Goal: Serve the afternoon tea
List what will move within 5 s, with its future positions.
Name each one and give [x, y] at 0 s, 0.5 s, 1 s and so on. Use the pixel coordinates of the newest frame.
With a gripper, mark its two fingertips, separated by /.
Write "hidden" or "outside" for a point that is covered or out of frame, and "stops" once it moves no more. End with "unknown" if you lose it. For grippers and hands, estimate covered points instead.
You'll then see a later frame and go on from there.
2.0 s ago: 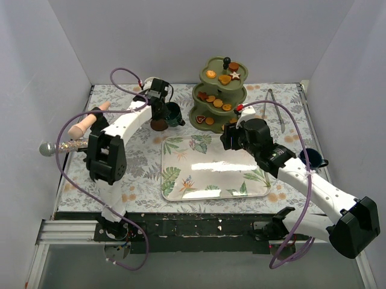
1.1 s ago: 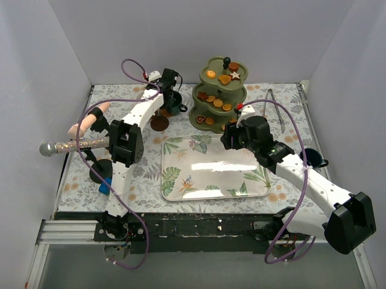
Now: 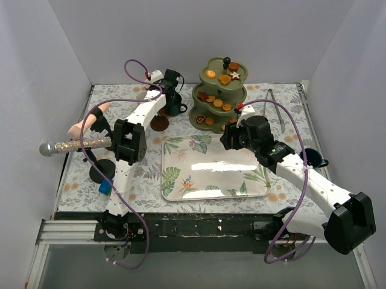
left gripper: [173, 101]/[167, 105] [175, 102]/[168, 105] [179, 103]/[169, 105] [182, 102]/[171, 104] [187, 100]/[175, 102] [187, 109]/[177, 105] [186, 109]/[177, 105] [184, 108]/[177, 105] [182, 106]/[176, 104] [179, 104]/[173, 103] [179, 104]/[172, 102]

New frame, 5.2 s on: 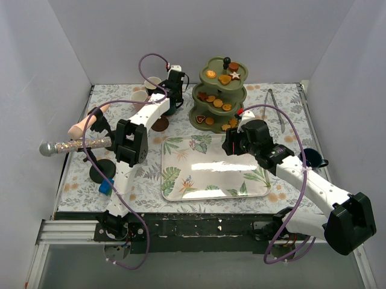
navy blue mug: [312, 160] [312, 160] [312, 160] [309, 161] [306, 163] [305, 164] [302, 166] [257, 146] [187, 143] [154, 152] [149, 154]
left gripper: [179, 104]/[172, 102] [182, 102]/[171, 102] [184, 101]/[171, 102] [172, 108]/[163, 100] [159, 114]/[155, 97] [156, 116]/[153, 96] [156, 116]/[152, 96] [155, 115]/[150, 94] [140, 110]/[128, 87] [133, 108]/[118, 84] [132, 108]/[116, 85]
right gripper: [227, 155]/[223, 145] [227, 155]/[223, 145] [228, 155]/[224, 145] [255, 153]/[249, 146] [283, 152]/[275, 148] [294, 159]/[286, 155] [295, 162]/[289, 159] [252, 148]/[247, 146] [184, 149]/[178, 147] [155, 161]/[149, 158] [150, 165]/[144, 161]

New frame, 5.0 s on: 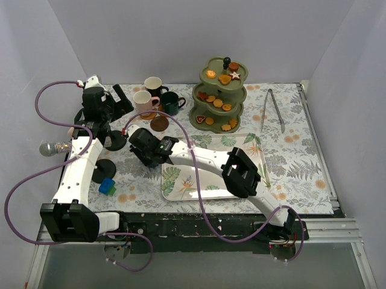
navy blue mug: [148, 154] [148, 154] [148, 154] [148, 154] [148, 154] [152, 143] [160, 124] [160, 114] [160, 116] stops
left gripper: [132, 108]/[116, 85] [131, 110]/[117, 85] [155, 125]/[146, 103] [162, 141]/[156, 130] [158, 149]/[154, 147] [162, 141]/[157, 138] [170, 125]/[165, 121] [169, 116]/[165, 112] stops
right gripper: [150, 165]/[144, 161] [148, 163]/[136, 149] [204, 155]/[198, 143] [229, 155]/[226, 144] [232, 157]/[229, 147] [232, 157]/[229, 147] [231, 156]/[228, 146] stops

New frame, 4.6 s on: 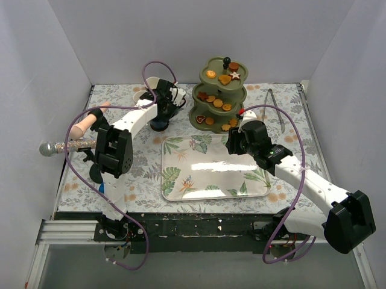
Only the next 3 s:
left gripper: [169, 118]/[164, 114] [169, 118]/[164, 114] [170, 117]/[162, 114] [173, 117]/[160, 112] [158, 111]/[145, 96] [143, 108]/[127, 87] [136, 109]/[115, 92]
right gripper: [230, 154]/[227, 144] [230, 154]/[227, 144] [230, 154]/[227, 144] [231, 153]/[228, 143] [250, 145]/[247, 134] [271, 138]/[271, 124] [281, 136]/[285, 119]

